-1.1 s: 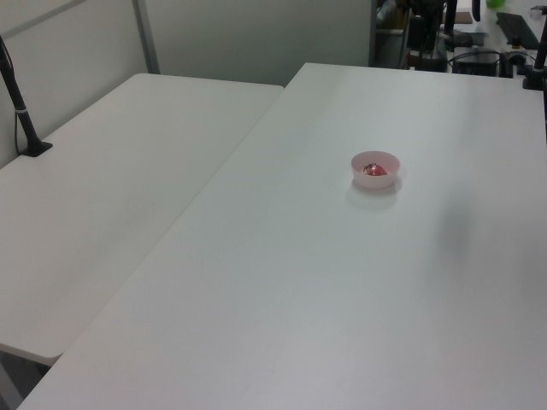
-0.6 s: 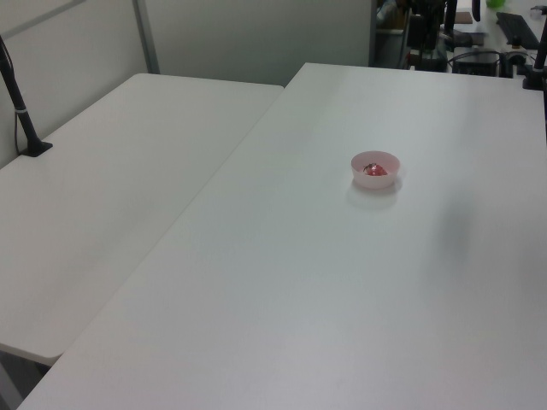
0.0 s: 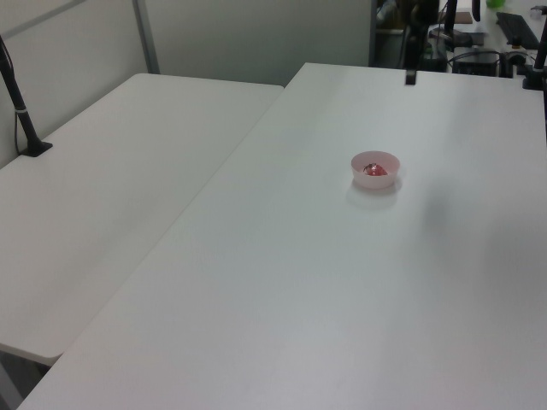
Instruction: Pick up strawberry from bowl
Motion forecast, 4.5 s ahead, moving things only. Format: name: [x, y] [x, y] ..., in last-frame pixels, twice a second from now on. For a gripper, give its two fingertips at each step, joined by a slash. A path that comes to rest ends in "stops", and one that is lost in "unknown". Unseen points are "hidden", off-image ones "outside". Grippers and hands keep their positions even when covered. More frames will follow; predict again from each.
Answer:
red strawberry: [374, 172] [374, 172] [375, 172] hidden hidden [385, 158] [423, 126] [444, 138] [443, 158] [443, 158]
gripper: [416, 70]/[409, 87] [397, 131]/[381, 146] [389, 156]/[375, 169] [387, 166]/[373, 180] [381, 170]/[374, 177] [376, 154]/[369, 162] [422, 115]/[418, 123] [438, 140]/[437, 149] [437, 139]/[434, 155] [446, 69]/[433, 88]

